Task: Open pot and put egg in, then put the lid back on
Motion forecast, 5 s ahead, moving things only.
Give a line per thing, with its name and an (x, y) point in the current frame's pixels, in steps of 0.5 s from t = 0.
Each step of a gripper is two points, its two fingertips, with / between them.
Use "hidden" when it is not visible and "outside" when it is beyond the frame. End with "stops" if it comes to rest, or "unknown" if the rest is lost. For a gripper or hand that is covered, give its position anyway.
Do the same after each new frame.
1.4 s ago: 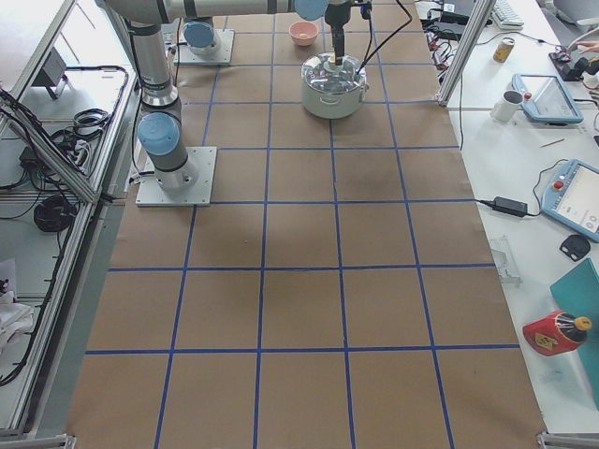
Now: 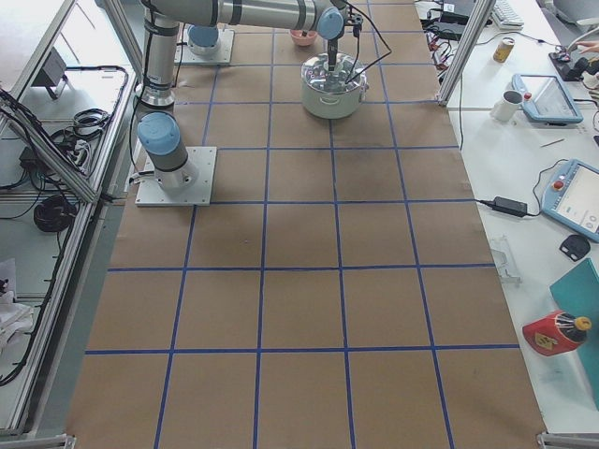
glass pot lid: (333, 72) (335, 69) (336, 67) (337, 66) (338, 74) (339, 82) (340, 87) (341, 91) stops
robot's left gripper: (304, 26)/(303, 37) (303, 28)/(303, 38) (304, 29)/(303, 39) (304, 30)/(303, 40) (304, 33)/(304, 43) (304, 36)/(304, 42) (304, 33)/(304, 38) (310, 16)/(311, 21) (322, 17)/(324, 22) (329, 44)/(331, 49) (333, 68)/(335, 74)
robot's right gripper: (332, 56)/(331, 71) (332, 60)/(332, 70) (333, 60)/(333, 68) (338, 52)/(339, 61) (341, 60)/(342, 70) (338, 73)/(340, 82) (338, 76)/(341, 85) (339, 79)/(343, 88) stops

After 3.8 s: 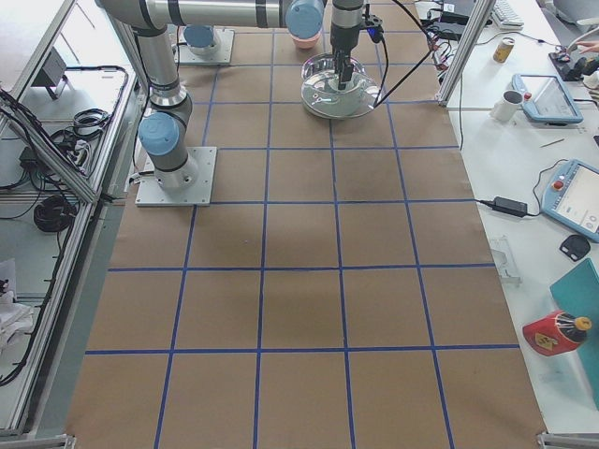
glass pot lid: (342, 93) (342, 93) (342, 94) (343, 94) (343, 94) (342, 93) (342, 92) (339, 78) (335, 59) (333, 57) (331, 62)
robot's left gripper: (318, 13)/(319, 18) (326, 29)/(329, 34) (332, 59)/(334, 64) (332, 75)/(334, 80) (329, 79)/(331, 85) (330, 71)/(334, 81) (325, 47)/(329, 58) outside/(316, 10) outside stops
robot's right gripper: (338, 79)/(342, 89) (338, 79)/(342, 89) (338, 80)/(342, 90) (338, 80)/(343, 90) (339, 80)/(343, 90) (339, 80)/(343, 89) (338, 79)/(342, 89) (338, 68)/(340, 79) (335, 47)/(336, 57) (330, 46)/(330, 54) (329, 52)/(330, 61)

